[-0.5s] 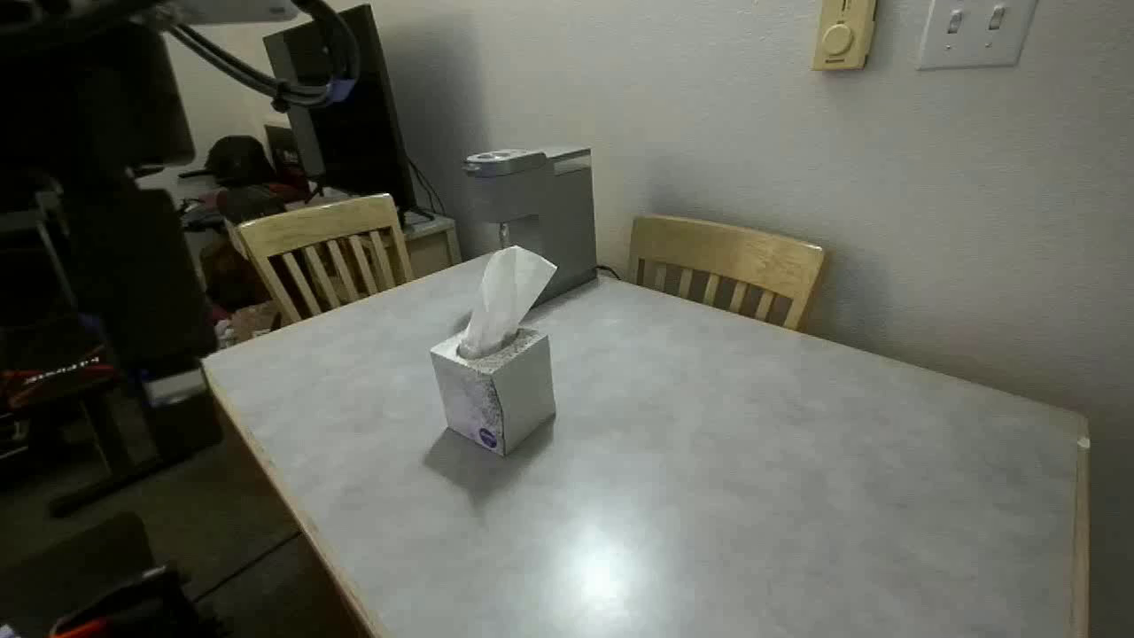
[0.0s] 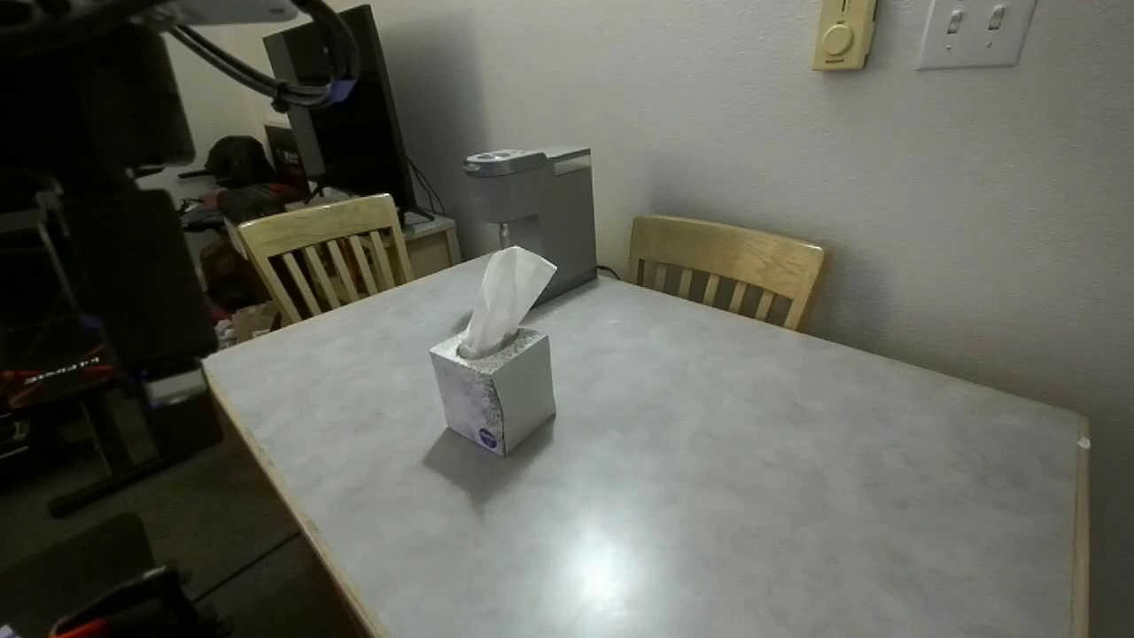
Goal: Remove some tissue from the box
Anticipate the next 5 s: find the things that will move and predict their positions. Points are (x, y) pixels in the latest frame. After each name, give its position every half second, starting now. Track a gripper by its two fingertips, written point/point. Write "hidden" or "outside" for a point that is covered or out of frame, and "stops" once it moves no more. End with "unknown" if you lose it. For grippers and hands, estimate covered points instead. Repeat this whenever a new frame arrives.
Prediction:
gripper: (190, 447)/(151, 393) (193, 445)/(153, 392) (303, 360)/(238, 339) (386, 290)/(309, 288) (423, 270)/(343, 269) (431, 263)/(354, 262) (477, 242)/(408, 244) (503, 231)/(434, 228) (530, 270)/(461, 263) (521, 287)/(454, 279) (512, 297)/(481, 294)

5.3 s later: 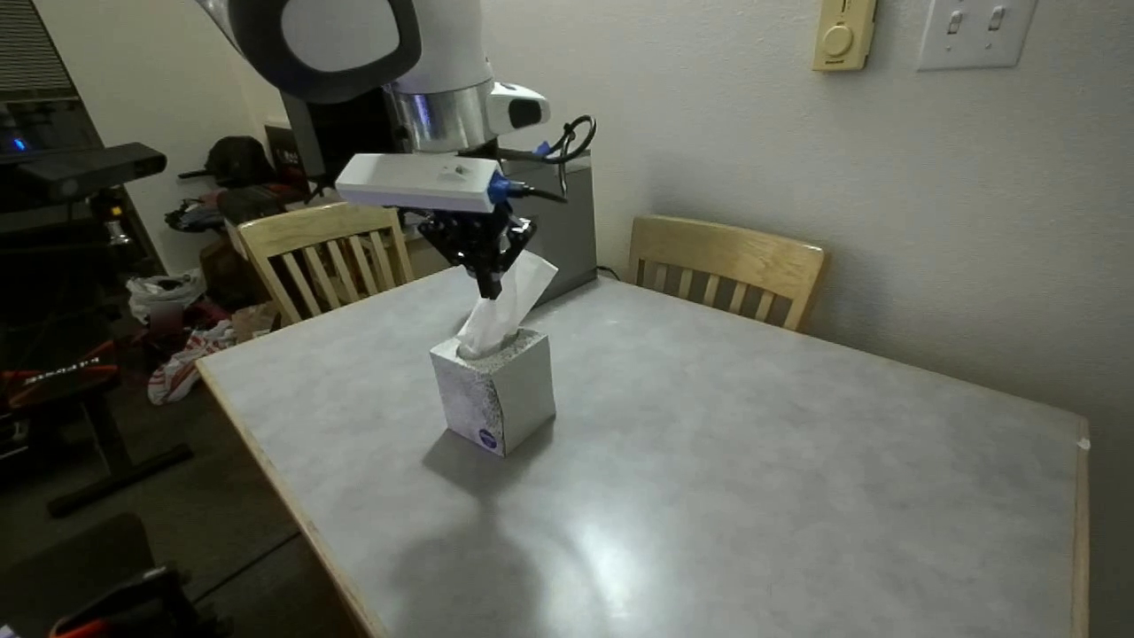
white tissue: (503, 308) (499, 305) (485, 287) (530, 229) (582, 209) (634, 260) (630, 399) (653, 479) (676, 558) (687, 581) (695, 584)
gripper: (494, 296)/(487, 295) (470, 280)/(469, 280) (470, 206)/(469, 206) (491, 109)/(490, 109) (556, 45)/(555, 45) (637, 95)/(635, 96) (638, 267)/(636, 267) (615, 426)/(614, 426) (604, 534)/(603, 534) (584, 621)/(583, 620) outside/(580, 634)

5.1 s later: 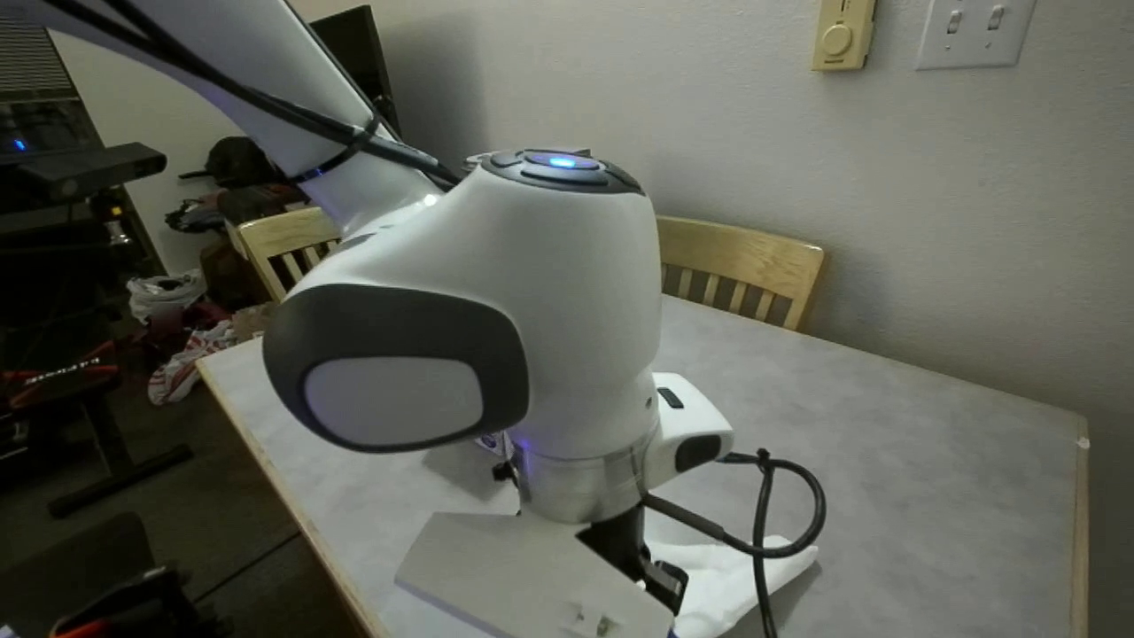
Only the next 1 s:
gripper: outside/(577, 625) (653, 551)/(566, 519) (638, 429)/(532, 403)

